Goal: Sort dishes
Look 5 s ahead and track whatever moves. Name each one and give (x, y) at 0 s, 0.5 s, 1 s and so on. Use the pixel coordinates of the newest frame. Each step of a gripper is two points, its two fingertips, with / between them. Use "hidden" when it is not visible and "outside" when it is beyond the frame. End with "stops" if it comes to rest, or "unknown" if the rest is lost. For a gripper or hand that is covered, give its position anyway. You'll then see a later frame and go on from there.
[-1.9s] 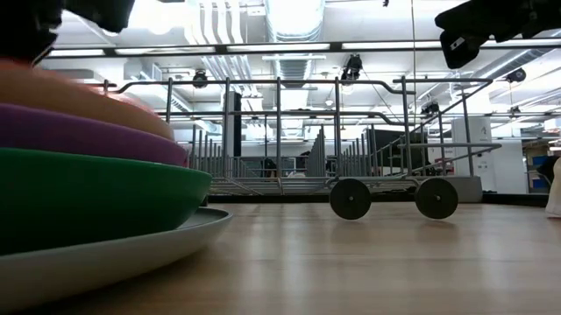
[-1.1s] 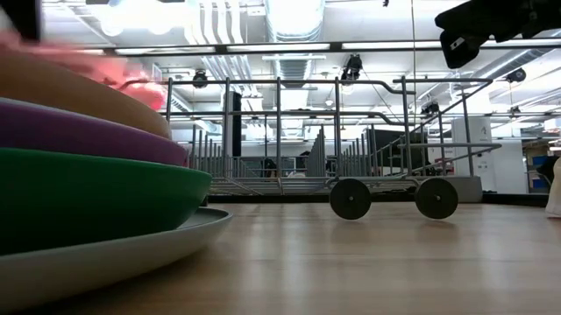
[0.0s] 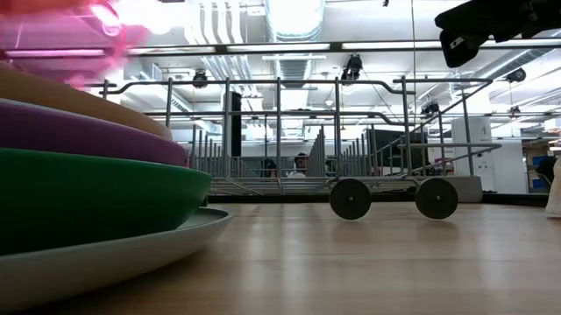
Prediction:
translucent pink plate: (63, 37) (42, 3) hidden hidden hidden hidden (51, 129) stops
orange plate: (72, 114) (72, 114) (72, 113) (72, 112) (70, 114) (61, 126) (54, 136) stops
purple plate: (81, 144) (81, 144) (81, 144) (81, 144) (79, 145) (69, 151) (61, 155) stops
green plate: (95, 199) (95, 199) (95, 199) (95, 199) (93, 199) (84, 198) (77, 198) stops
large white plate: (102, 252) (102, 252) (102, 252) (102, 252) (100, 251) (92, 244) (85, 239) stops
robot's left gripper: outside outside outside (6, 18)/(4, 16) outside outside outside outside outside outside outside

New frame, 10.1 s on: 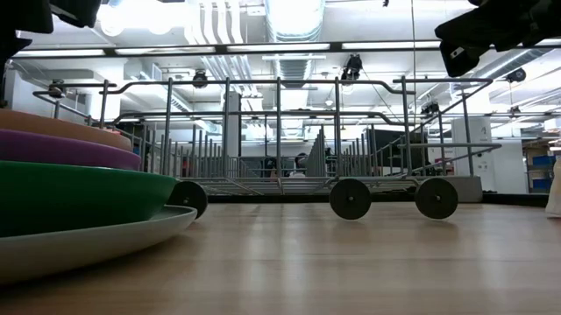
translucent pink plate: (53, 129) (53, 128) (53, 127) (53, 127) (53, 126) (53, 114) (55, 103) (57, 94) (62, 69) (58, 113) (56, 126)
robot's left gripper: outside outside outside outside outside outside outside outside outside outside (13, 5)/(13, 5)

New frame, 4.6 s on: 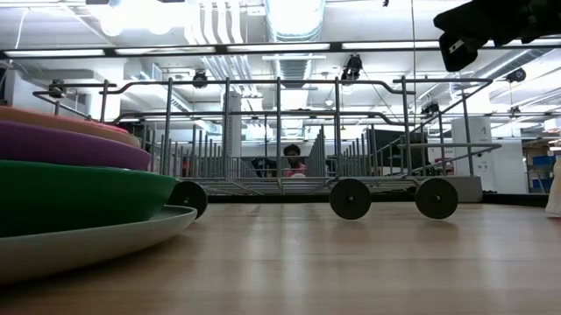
translucent pink plate: (56, 126) (56, 126) (56, 126) (56, 126) (56, 126) (56, 124) (56, 121) (55, 118) (56, 109) (58, 95) (59, 101)
orange plate: (60, 133) (60, 133) (60, 133) (60, 133) (60, 133) (60, 132) (60, 128) (61, 122) (61, 119) stops
purple plate: (67, 149) (67, 149) (67, 149) (67, 149) (67, 149) (67, 149) (67, 148) (68, 145) (68, 141) stops
robot's left gripper: outside (10, 34)/(10, 34) outside outside outside outside outside outside outside outside outside
robot's right gripper: (435, 23)/(435, 23) (435, 24)/(435, 24) (435, 25)/(435, 25) (434, 25)/(434, 25) (434, 25)/(434, 25) (434, 25)/(434, 25) (434, 25)/(434, 25) (435, 26)/(434, 26) (435, 27)/(434, 27) (435, 31)/(435, 31) (436, 36)/(436, 36)

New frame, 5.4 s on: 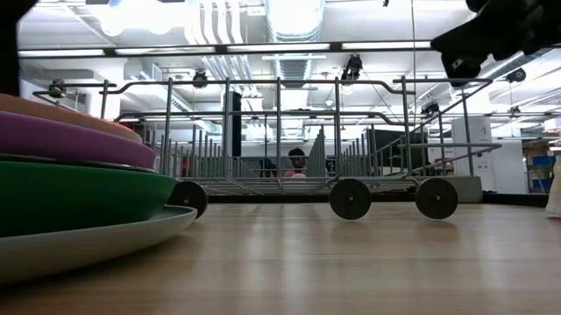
robot's left gripper: (12, 107)/(13, 110) (24, 115)/(27, 121) outside outside outside outside outside outside outside outside outside
robot's right gripper: (432, 46)/(431, 46) (430, 76)/(430, 77) (427, 64)/(427, 64) (424, 62)/(424, 62) (426, 67)/(426, 67) (426, 67)/(426, 68) (436, 82)/(436, 82) (435, 72)/(435, 72) stops

